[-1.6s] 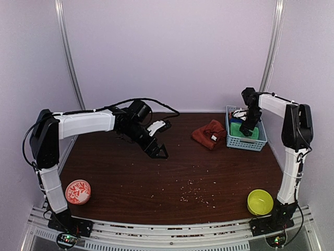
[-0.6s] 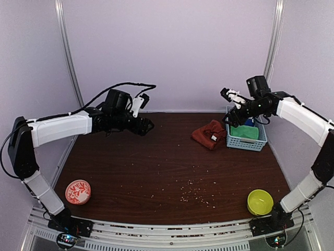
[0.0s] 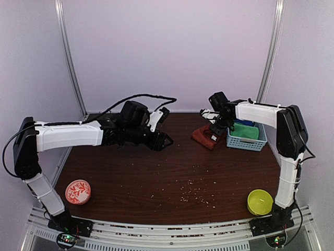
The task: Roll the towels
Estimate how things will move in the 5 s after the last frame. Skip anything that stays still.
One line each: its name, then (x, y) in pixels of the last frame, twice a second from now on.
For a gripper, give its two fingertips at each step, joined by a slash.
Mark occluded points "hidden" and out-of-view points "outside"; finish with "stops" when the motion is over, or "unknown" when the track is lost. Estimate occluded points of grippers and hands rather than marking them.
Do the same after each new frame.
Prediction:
rust-red towel: (210, 134) (210, 135) (209, 135) (203, 129) (196, 139) (191, 174) (187, 178) (187, 177) (177, 180) (169, 183) (170, 187)
robot's left gripper: (163, 137)/(172, 142) (166, 141)/(174, 148) (163, 145)/(172, 151) (152, 144)/(161, 149) (141, 130)/(153, 136) (117, 125)/(130, 128) (144, 142)/(153, 147) (189, 169)/(195, 182) (172, 179)/(177, 187) (142, 171)/(149, 179) (158, 164)/(166, 173)
robot's right gripper: (215, 131)/(219, 126) (215, 132)/(219, 127) (217, 130)/(217, 130) (199, 104)/(200, 103) (205, 82)/(205, 82) (161, 175)/(160, 167) (192, 148)/(196, 139) (213, 163)/(219, 157) (212, 166)/(217, 160) (207, 185)/(207, 179) (228, 180)/(230, 172)

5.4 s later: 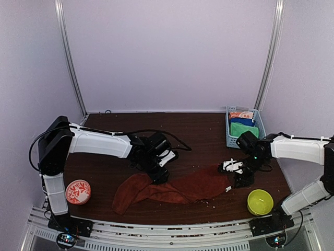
rust-red towel: (171, 189) (171, 189) (171, 189) (172, 186) (175, 174) (168, 118) (163, 158) (170, 177) (171, 181) stops
robot's left gripper: (158, 172)/(166, 181) (157, 168)/(165, 176) (155, 167)/(163, 175) (158, 166)/(163, 169) (145, 136)/(145, 136) (105, 87)/(105, 87) (104, 124)/(104, 124) (102, 127)/(113, 132) (116, 162)/(123, 164) (121, 192)/(127, 194) (121, 181)/(130, 184)
robot's right gripper: (235, 187)/(235, 178) (231, 189)/(232, 180) (232, 189)/(232, 180) (230, 180)/(230, 179) (229, 141)/(229, 140) (236, 93)/(236, 92) (246, 142)/(248, 137) (243, 154)/(245, 148) (229, 166)/(232, 161) (244, 186)/(247, 181) (233, 151)/(237, 147)

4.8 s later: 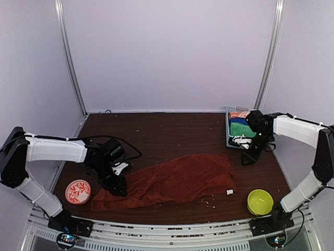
rust-red towel: (170, 182) (170, 182) (170, 182) (170, 182) (170, 182) (170, 182) (176, 178) (180, 170) (179, 161) (180, 163) (181, 178)
robot's left gripper: (119, 193)/(126, 195) (117, 173)/(127, 176) (114, 170)/(124, 173) (109, 167)/(120, 170) (110, 166)/(121, 168) (108, 166)/(119, 169) (108, 166)/(119, 169) (111, 170)/(122, 173) (126, 182)/(127, 183) (119, 141)/(119, 141) (115, 172)/(123, 173)
robot's right gripper: (242, 164)/(246, 159) (228, 153)/(232, 150) (222, 154)/(225, 152) (225, 142)/(226, 142) (226, 148)/(229, 146) (223, 154)/(226, 151) (225, 149)/(225, 148) (235, 139)/(235, 138) (234, 141)/(235, 140) (247, 117)/(248, 117) (248, 151)/(249, 150)

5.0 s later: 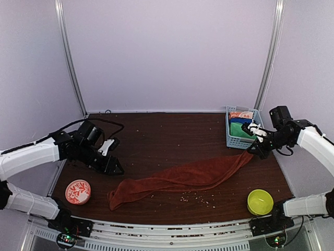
rust-red towel: (181, 178) (181, 178) (181, 178) (177, 171) (176, 157) (172, 175) (171, 181) (171, 181) (171, 181) (183, 158) (179, 123)
robot's left gripper: (115, 172)/(123, 173) (128, 183)/(134, 183) (126, 177)/(137, 178) (131, 173)/(131, 173) (132, 175)/(134, 177) (126, 185)/(132, 189) (135, 186)/(140, 191) (139, 189)/(142, 192) (141, 191)/(141, 191) (120, 135)/(120, 135) (95, 93)/(96, 93)
robot's right gripper: (248, 151)/(249, 150) (244, 154)/(244, 153) (242, 152)/(243, 152) (243, 147)/(243, 146) (250, 139)/(250, 139) (249, 150)/(249, 150) (247, 151)/(247, 150) (246, 152)/(246, 152) (245, 152)/(246, 152) (250, 111)/(251, 111) (255, 76)/(256, 76)

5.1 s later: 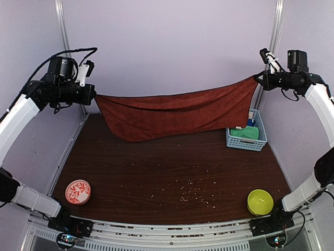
rust-red towel: (177, 113) (177, 145) (185, 185) (199, 196) (200, 195) (200, 195) (200, 195) (200, 195) (195, 178) (179, 128) (176, 140)
robot's left gripper: (95, 94)/(95, 94) (86, 111)/(86, 111) (102, 128)/(102, 128) (117, 145)/(124, 146) (115, 187)/(123, 188) (122, 190)/(127, 191) (126, 190)/(126, 190) (123, 190)/(128, 191) (126, 189)/(126, 189) (99, 113)/(99, 113) (68, 101)/(68, 101)
robot's right gripper: (255, 78)/(255, 78) (260, 108)/(261, 108) (254, 139)/(254, 138) (245, 141)/(245, 141) (245, 138)/(245, 138) (245, 138)/(245, 138) (244, 139)/(245, 139) (244, 138)/(245, 138) (244, 138)/(245, 138) (251, 95)/(252, 95) (266, 86)/(267, 86)

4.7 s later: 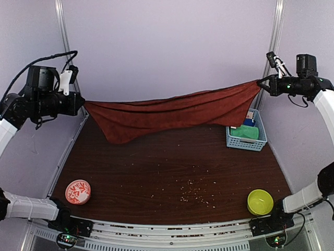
rust-red towel: (174, 112) (177, 154) (180, 183) (179, 181) (178, 176) (178, 174) (172, 146) (166, 127) (171, 172) (172, 174) (172, 175)
robot's left gripper: (84, 101)/(84, 101) (66, 107)/(66, 107) (104, 150)/(104, 150) (112, 145)/(112, 145) (109, 145)/(109, 145) (109, 145)/(109, 145) (89, 96)/(89, 96) (89, 130)/(89, 130) (93, 170)/(93, 170) (93, 184)/(95, 184) (97, 162)/(100, 162)
robot's right gripper: (258, 83)/(258, 83) (270, 99)/(270, 99) (252, 142)/(252, 142) (244, 143)/(244, 143) (244, 141)/(244, 141) (244, 142)/(244, 141) (237, 97)/(237, 97) (238, 129)/(239, 129) (248, 168)/(248, 168) (255, 187)/(255, 183) (248, 167)/(249, 162)

